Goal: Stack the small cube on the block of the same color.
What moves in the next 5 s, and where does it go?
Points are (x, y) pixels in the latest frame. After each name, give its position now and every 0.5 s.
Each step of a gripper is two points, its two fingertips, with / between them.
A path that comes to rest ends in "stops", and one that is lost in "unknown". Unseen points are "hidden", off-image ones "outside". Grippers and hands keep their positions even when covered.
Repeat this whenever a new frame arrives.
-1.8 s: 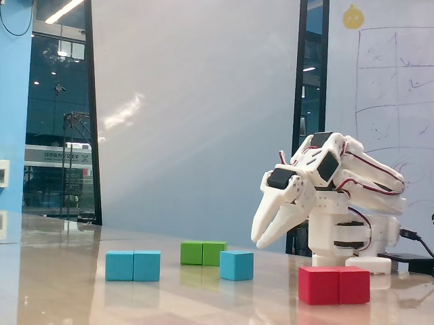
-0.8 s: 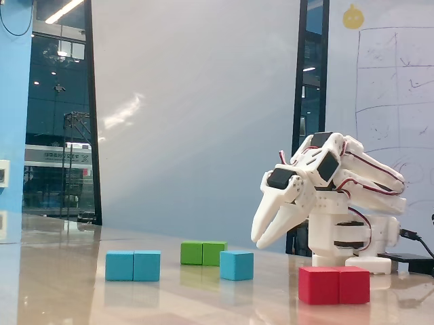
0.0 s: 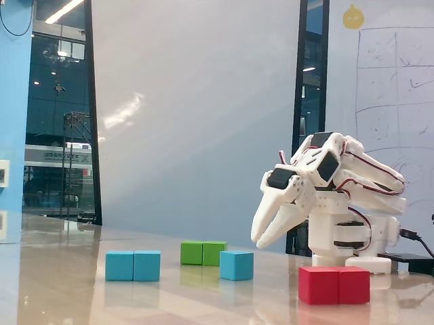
small blue cube: (237, 265) (237, 265) (237, 265) (237, 265) (237, 265) (237, 265) (237, 265) (237, 265) (235, 266) (229, 252) (210, 213)
gripper: (258, 246)/(256, 243) (250, 198)/(248, 195) (230, 207)/(227, 205) (236, 223)/(231, 222) (241, 241)/(237, 240) (244, 245)/(218, 241) (256, 252)/(222, 252) (256, 267)/(222, 271) (248, 272)/(230, 272) (246, 270)/(229, 271) (222, 210)/(204, 204)

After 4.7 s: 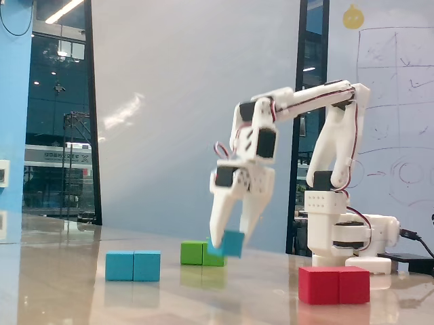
small blue cube: (225, 243) (200, 192) (153, 216) (152, 235) (149, 236) (145, 237) stops
gripper: (237, 251)/(219, 248) (209, 201)/(190, 195) (161, 224)/(140, 220) (163, 242)/(141, 239) (156, 245)/(135, 242) (155, 244)/(133, 241) (154, 243)/(108, 236) (141, 232)/(99, 223) (173, 210)/(146, 202) (242, 206)/(238, 204) (271, 244)/(268, 241)

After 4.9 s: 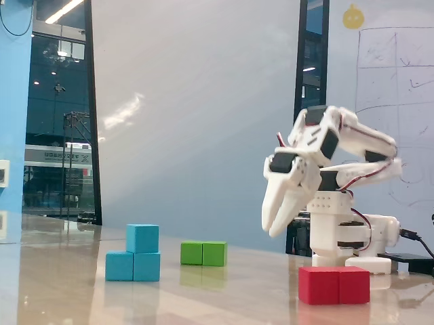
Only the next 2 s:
gripper: (271, 235)/(268, 232) (270, 247)/(268, 244) (274, 250)/(271, 247) (274, 250)/(271, 247) unknown

